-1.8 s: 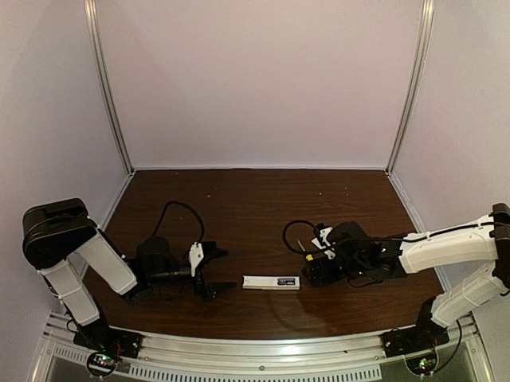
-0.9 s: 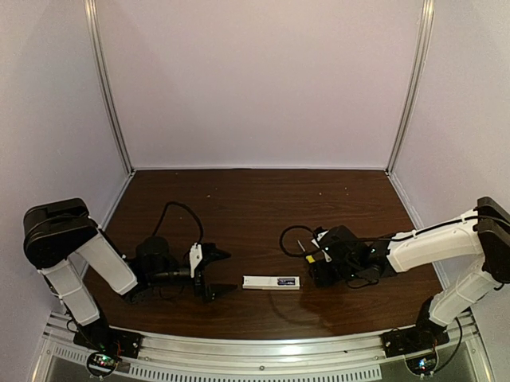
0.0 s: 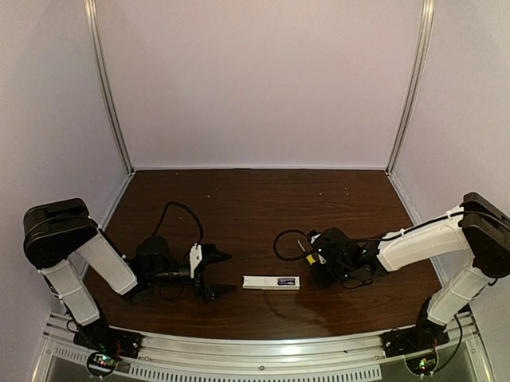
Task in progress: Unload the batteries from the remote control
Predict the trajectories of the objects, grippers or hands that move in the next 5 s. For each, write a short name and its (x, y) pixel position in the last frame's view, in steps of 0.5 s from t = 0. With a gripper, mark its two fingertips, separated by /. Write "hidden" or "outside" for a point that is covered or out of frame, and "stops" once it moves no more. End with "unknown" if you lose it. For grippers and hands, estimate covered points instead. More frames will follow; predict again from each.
yellow-handled screwdriver: (310, 259) (309, 258) (295, 259) (281, 269) (267, 286) (260, 291) (258, 292) (258, 293) (257, 292) (261, 285) (268, 269)
left gripper: (232, 256)/(237, 286) (232, 256)/(237, 286) (236, 260)/(238, 289) (239, 266)/(236, 291) (241, 275)/(232, 292) (242, 280)/(231, 291) (242, 283)/(233, 289) (242, 286)/(238, 289) (242, 286)/(241, 288) (246, 278)/(245, 281) (254, 264)/(253, 266)
right gripper: (311, 266)/(318, 261) (311, 265)/(317, 260) (302, 271)/(309, 266) (292, 283)/(298, 276) (281, 298)/(286, 291) (274, 303)/(279, 295) (272, 304)/(277, 296) (271, 305)/(277, 296) (268, 308)/(277, 291) (268, 293)/(284, 267) (276, 273)/(298, 249)

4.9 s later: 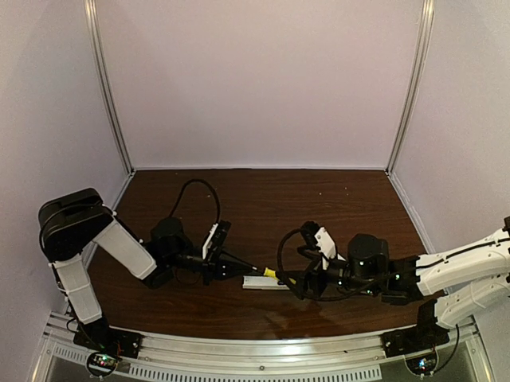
yellow-handled screwdriver: (268, 272) (273, 249) (268, 250) (264, 250) (260, 251) (259, 251) (259, 251) (258, 251) (261, 249) (275, 244) (295, 241)
left gripper: (253, 267)/(253, 269) (258, 246)/(257, 248) (254, 246)/(253, 249) (249, 247)/(248, 249) (245, 247)/(244, 249) (244, 246)/(243, 248) (244, 246)/(243, 248) (243, 245)/(242, 248) (244, 235)/(240, 250) (239, 226)/(243, 251) (239, 234)/(247, 263)
right gripper: (276, 275)/(297, 250) (278, 260)/(301, 240) (272, 260)/(288, 242) (266, 260)/(275, 243) (261, 259)/(265, 246) (259, 258)/(264, 247) (258, 257)/(264, 247) (258, 255)/(262, 246) (261, 253)/(265, 245) (275, 249)/(280, 242) (294, 246)/(299, 239)

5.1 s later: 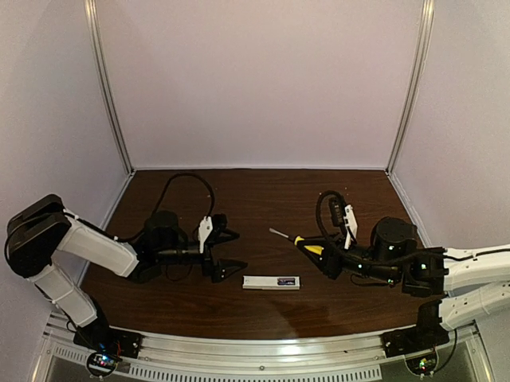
yellow-handled screwdriver: (298, 241) (310, 244) (311, 245) (312, 248) (310, 250) (308, 252) (308, 252) (320, 251) (323, 253) (316, 260) (311, 263)
white remote control: (271, 283) (271, 283) (271, 283) (271, 283) (271, 283) (271, 283) (272, 281) (271, 277) (264, 274) (256, 271) (254, 268)
left gripper: (240, 236)/(248, 265) (247, 248)/(253, 277) (253, 258)/(256, 285) (262, 266)/(262, 292) (267, 271)/(265, 294) (271, 275)/(270, 290) (272, 275)/(272, 287) (270, 270)/(271, 283) (263, 268)/(265, 280) (255, 264)/(259, 277) (254, 261)/(258, 273)
right gripper: (296, 245)/(302, 239) (308, 247)/(314, 241) (310, 249)/(315, 243) (310, 252)/(316, 245) (308, 254)/(314, 247) (306, 256)/(312, 250) (307, 256)/(312, 250) (318, 254)/(324, 248) (321, 256)/(327, 250) (313, 262)/(319, 257) (308, 265)/(314, 259)

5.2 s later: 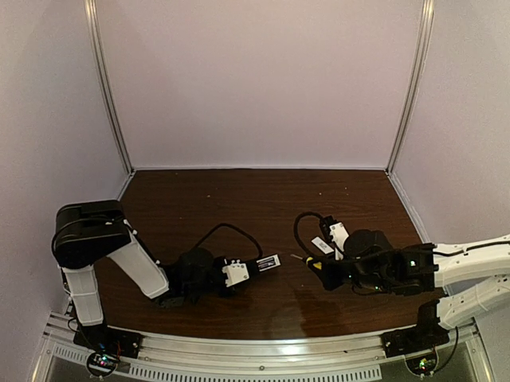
yellow-handled screwdriver: (310, 262) (309, 262) (308, 262) (308, 263) (305, 273) (301, 279) (295, 281) (293, 277) (290, 272) stops
white remote control: (254, 267) (243, 262) (250, 266) (259, 275) (258, 274) (257, 272) stops
left gripper: (254, 261)/(258, 273) (242, 256)/(247, 267) (248, 261)/(252, 272) (258, 269)/(260, 282) (258, 267)/(261, 280) (257, 265)/(260, 278) stops
right gripper: (308, 264)/(313, 259) (307, 264)/(312, 259) (305, 264)/(311, 258) (305, 265)/(311, 259) (302, 275)/(307, 269) (298, 282)/(303, 276) (293, 284)/(298, 278) (291, 280)/(296, 274) (289, 277)/(294, 270) stops

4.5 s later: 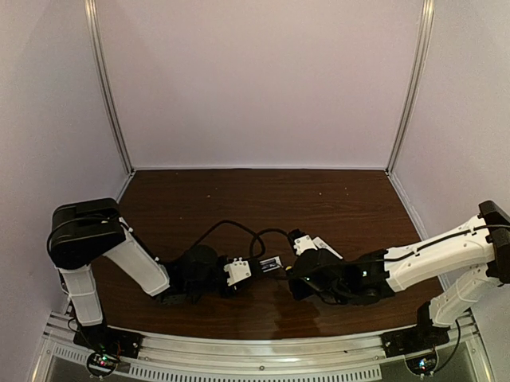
yellow-handled screwdriver: (289, 271) (289, 271) (289, 271) (288, 271) (287, 271) (288, 273) (289, 276) (285, 278) (284, 279) stops
right gripper: (288, 275)/(293, 269) (287, 275)/(293, 269) (287, 275)/(292, 269) (286, 275)/(292, 269) (285, 275)/(291, 269) (286, 277)/(292, 271) (287, 280)/(293, 273) (284, 282)/(289, 276) (282, 283)/(288, 277) stops

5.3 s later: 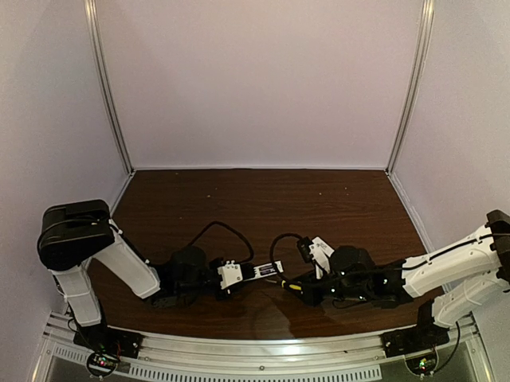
yellow-handled screwdriver: (286, 284) (288, 285) (293, 279) (297, 273) (295, 273) (295, 270) (294, 267) (293, 267) (293, 269) (292, 270) (289, 271)
right gripper: (284, 287)/(289, 281) (287, 288)/(292, 281) (291, 282)/(296, 275) (295, 276)/(300, 270) (292, 276)/(297, 270) (292, 274)/(297, 267) (292, 270)/(296, 263) (291, 270)/(296, 263) (290, 272)/(295, 265) (289, 273)/(294, 266) (287, 275)/(292, 268)

